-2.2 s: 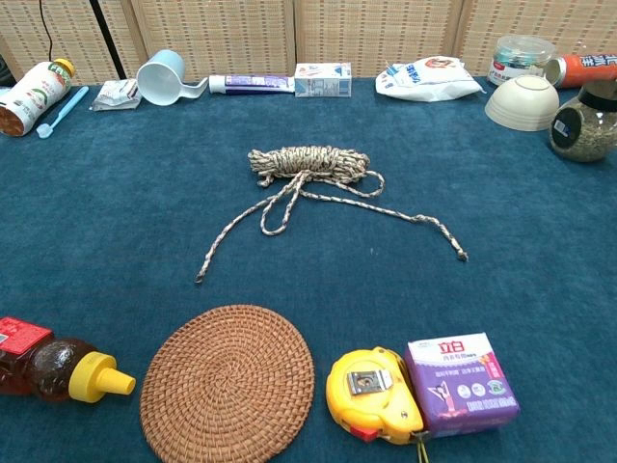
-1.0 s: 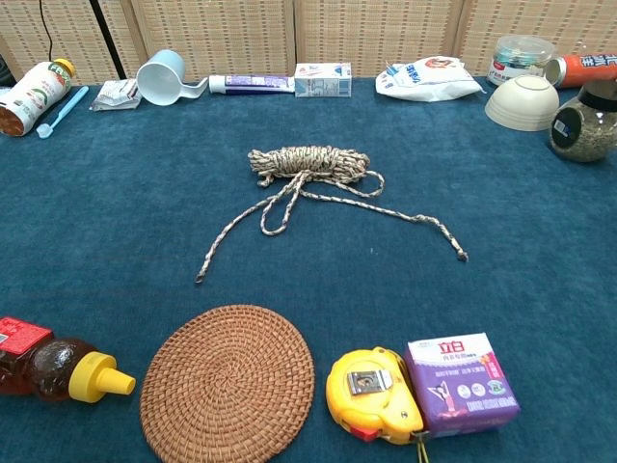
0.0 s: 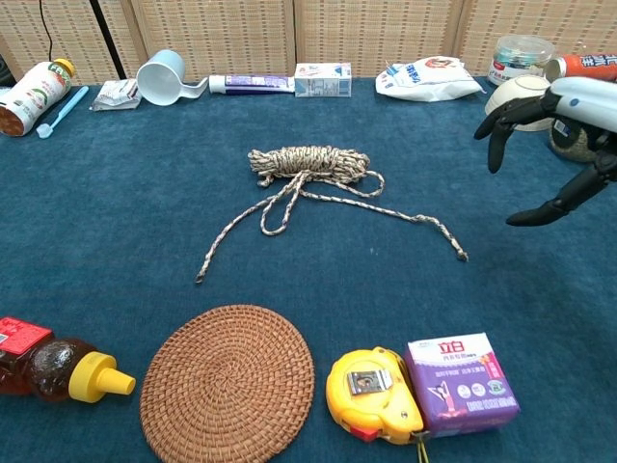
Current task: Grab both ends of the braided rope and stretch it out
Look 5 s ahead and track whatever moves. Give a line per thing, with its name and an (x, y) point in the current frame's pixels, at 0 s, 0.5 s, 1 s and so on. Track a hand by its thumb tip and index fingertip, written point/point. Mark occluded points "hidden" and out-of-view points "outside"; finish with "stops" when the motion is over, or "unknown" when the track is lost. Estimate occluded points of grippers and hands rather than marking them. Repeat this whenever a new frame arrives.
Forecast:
right robot hand: (508, 221)/(493, 171) (461, 234)/(446, 189) (444, 245)/(430, 203) (453, 247)/(441, 209) (469, 241)/(459, 207) (477, 217)/(469, 195) (474, 200)/(466, 194) (473, 207)/(466, 204) (473, 207)/(467, 205) (474, 206)/(469, 199) (475, 214)/(472, 204)

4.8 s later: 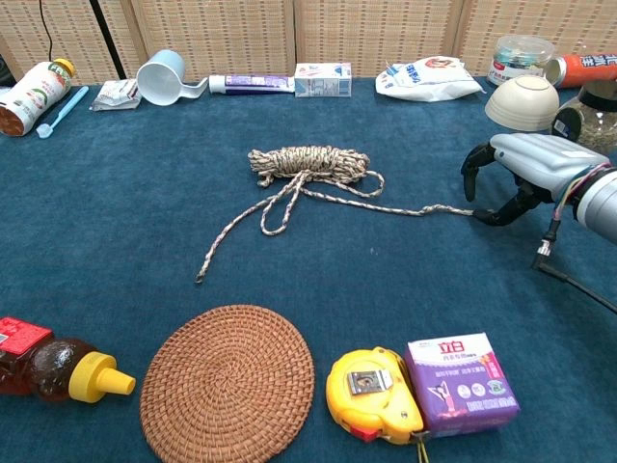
left robot hand: outside outside outside outside outside outside (35, 191)/(89, 159) (113, 225)/(151, 209) (155, 237)/(187, 224) (165, 252)/(197, 233) (179, 264)/(207, 245)
right robot hand: (473, 212)/(469, 200) (477, 217)/(476, 209) (475, 215)/(476, 208) (473, 213)/(474, 207) (474, 214)/(476, 208) (475, 200)/(478, 194) (484, 198)/(487, 191) (492, 200)/(495, 194) (498, 204)/(501, 199) (502, 207)/(505, 201) (506, 210)/(509, 205)

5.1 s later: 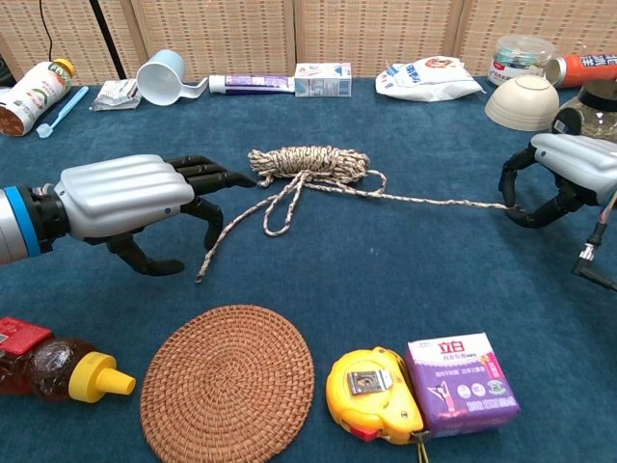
left robot hand: (182, 266)/(209, 247) (183, 273)/(208, 256) (197, 274)/(218, 257) (204, 273)/(224, 261) (207, 270)/(220, 264) (208, 268)/(216, 264) (205, 265)/(212, 261) (203, 261)/(210, 257) (198, 255)/(205, 251) (177, 235)/(184, 231) (135, 200)/(141, 194)
right robot hand: (507, 211)/(510, 205) (510, 214)/(513, 209) (512, 216)/(515, 210) (512, 215)/(515, 209) (513, 215)/(516, 209) (512, 215)/(515, 209) (510, 215)/(513, 209) (510, 216)/(513, 210) (509, 216)/(512, 210) (510, 207)/(512, 202) (519, 191)/(522, 185)

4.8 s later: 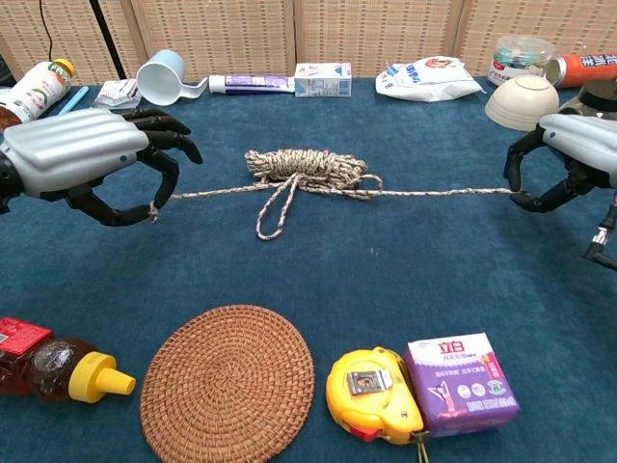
braided rope bundle: (311, 177) (296, 188) (290, 197) (293, 202) (297, 200) (296, 199) (283, 203) (265, 204) (245, 202) (221, 199) (217, 176)
left robot hand: (151, 210)/(157, 205) (112, 184)/(118, 177) (71, 162)/(78, 155) (32, 151)/(39, 144) (12, 147)/(18, 140) outside outside outside outside outside outside
right robot hand: (512, 196)/(515, 190) (530, 183)/(533, 177) (549, 172)/(552, 166) (565, 165)/(568, 158) (584, 161)/(587, 154) outside outside outside outside outside outside

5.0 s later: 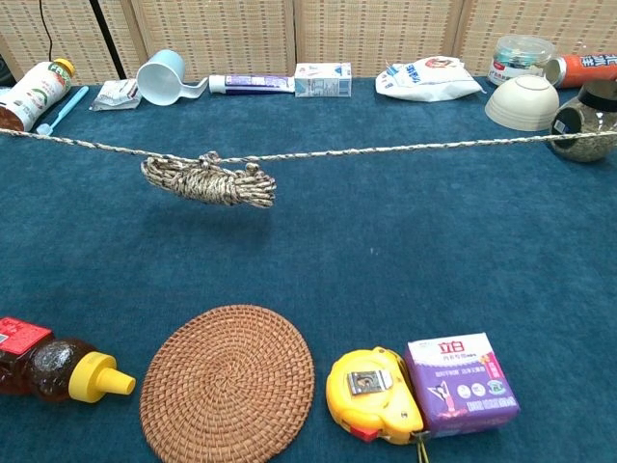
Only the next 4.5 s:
braided rope bundle: (217, 176) (222, 197) (223, 200) (224, 199) stops
left robot hand: outside outside outside outside (34, 58)/(38, 52) (112, 74)/(115, 68) (129, 113)/(188, 6) (35, 110)/(83, 0) outside outside
right robot hand: outside outside outside outside (524, 107)/(528, 100) (469, 117)/(473, 110) (476, 132)/(445, 63) (545, 100)/(519, 63) outside outside

